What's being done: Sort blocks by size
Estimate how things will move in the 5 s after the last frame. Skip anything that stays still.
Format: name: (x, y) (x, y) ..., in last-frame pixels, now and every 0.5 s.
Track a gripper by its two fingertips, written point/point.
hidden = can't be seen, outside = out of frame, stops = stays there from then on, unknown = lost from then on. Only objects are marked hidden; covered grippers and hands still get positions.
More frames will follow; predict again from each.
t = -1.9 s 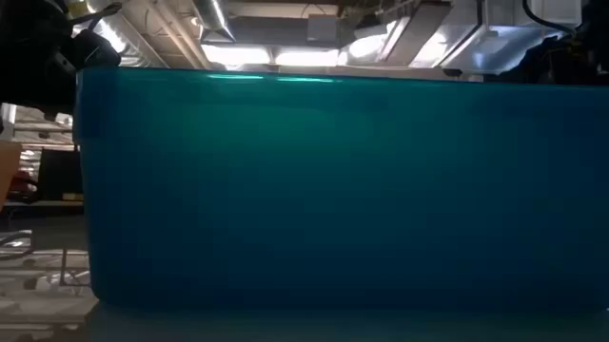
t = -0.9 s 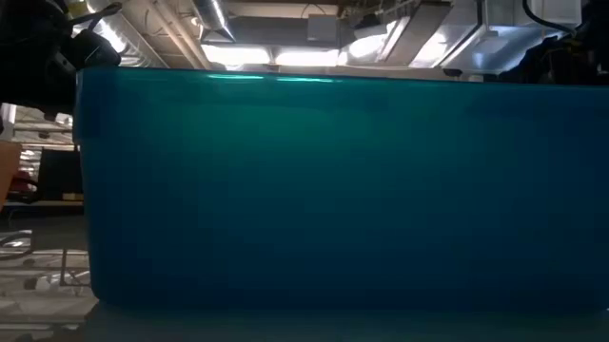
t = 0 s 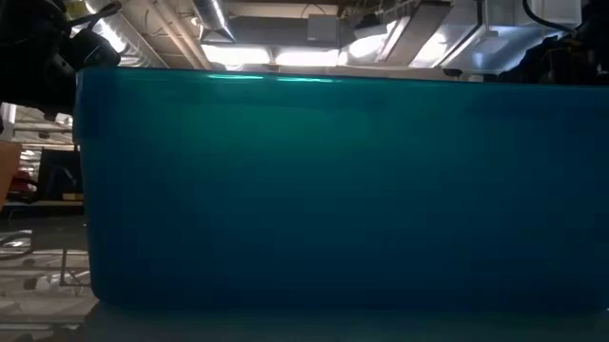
left gripper: (143, 109)/(152, 114) (143, 109)/(152, 114) (143, 109)/(152, 114) (143, 108)/(152, 113) (151, 92)/(161, 101) (179, 66)/(185, 86) (193, 96)/(206, 112) (195, 128)/(212, 138) (195, 156)/(215, 162) (195, 185)/(219, 185) (197, 187)/(218, 187)
right gripper: (471, 100)/(466, 106) (471, 100)/(466, 106) (471, 100)/(466, 106) (471, 98)/(466, 105) (473, 88)/(470, 99) (473, 54)/(471, 86) (469, 61)/(463, 94) (467, 69)/(460, 100) (466, 76)/(458, 105) (465, 82)/(457, 109) (465, 83)/(457, 110)

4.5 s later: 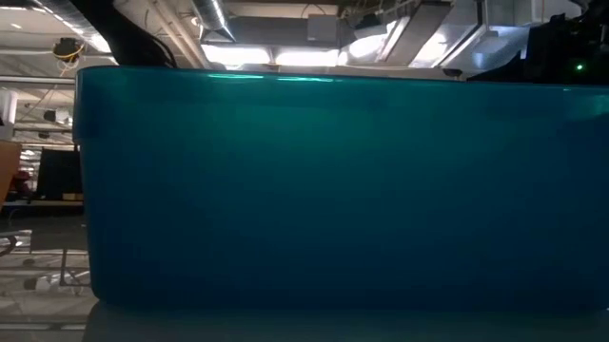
left gripper: (195, 185)/(219, 185) (197, 187)/(218, 187) (200, 189)/(218, 189) (205, 185)/(220, 185) (219, 158)/(232, 160) (242, 121)/(250, 126) (266, 90)/(270, 99) (267, 74)/(269, 89) (279, 18)/(277, 59) (282, 5)/(305, 62) (268, 31)/(299, 82)

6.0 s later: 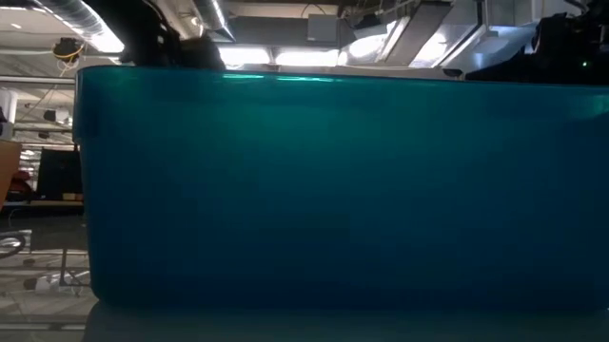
yellow-green block: hidden hidden hidden hidden hidden (263, 49) (253, 52) (231, 181) (217, 257) stops
left gripper: (214, 133)/(238, 143) (213, 149)/(233, 155) (212, 166)/(229, 168) (215, 157)/(229, 159) (242, 96)/(244, 110) (274, 26)/(262, 59) (265, 0)/(263, 37) (257, 0)/(269, 43) (245, 40)/(266, 75) (229, 112)/(251, 128) (218, 143)/(242, 152)
right gripper: (465, 76)/(459, 105) (465, 78)/(459, 106) (465, 80)/(459, 107) (465, 82)/(459, 108) (465, 82)/(459, 108) (465, 82)/(459, 108) (465, 83)/(459, 109) (465, 83)/(459, 110) (466, 88)/(459, 112) (468, 96)/(461, 116) (468, 97)/(461, 117)

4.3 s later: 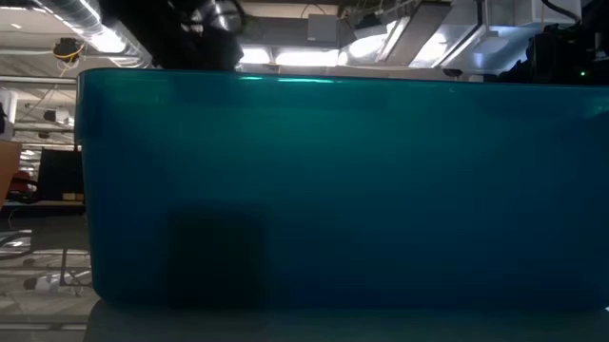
left gripper: (233, 100)/(255, 119) (222, 131)/(246, 142) (211, 162)/(236, 166) (206, 183)/(229, 183) (211, 190)/(226, 190) (238, 146)/(245, 154) (264, 102)/(263, 118) (283, 54)/(274, 82) (276, 24)/(289, 68) (266, 0)/(307, 60) (249, 81)/(266, 105)

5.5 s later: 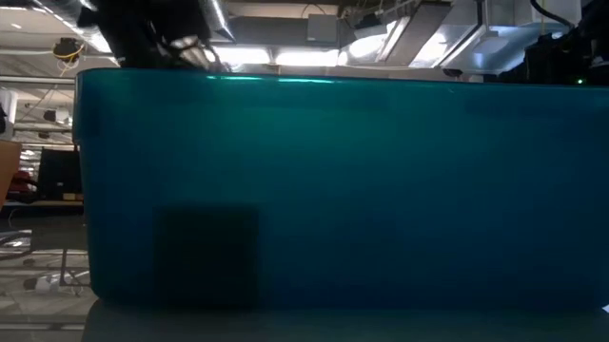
yellow-green block: (207, 256) (207, 256) (207, 256) (207, 256) (207, 256) (207, 256) (207, 256) (207, 256) (207, 256) (196, 256) (186, 256)
tan wooden block: hidden hidden hidden hidden hidden hidden (267, 72) (313, 50) (324, 50) (297, 158) (269, 264)
left gripper: (205, 119)/(228, 131) (185, 145)/(211, 151) (166, 171)/(194, 172) (169, 162)/(193, 164) (179, 146)/(197, 148) (222, 106)/(228, 118) (273, 61)/(266, 84) (314, 35)/(306, 63) (323, 36)/(316, 63) (309, 32)/(317, 68) (287, 31)/(311, 75)

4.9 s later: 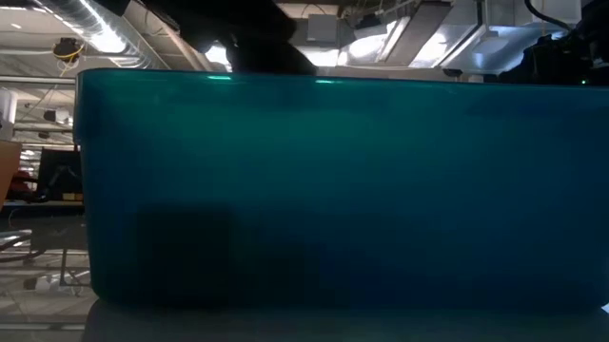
left gripper: (294, 27)/(318, 72) (261, 51)/(284, 86) (228, 75)/(251, 100) (195, 100)/(217, 114) stops
right gripper: (468, 104)/(461, 123) (461, 117)/(450, 131) (454, 130)/(439, 139) (447, 143)/(428, 147) (452, 169)/(428, 172) (450, 184)/(428, 184) (445, 188)/(431, 188) (456, 166)/(442, 167) (462, 151)/(447, 153) (458, 157)/(444, 159) (450, 175)/(436, 176)

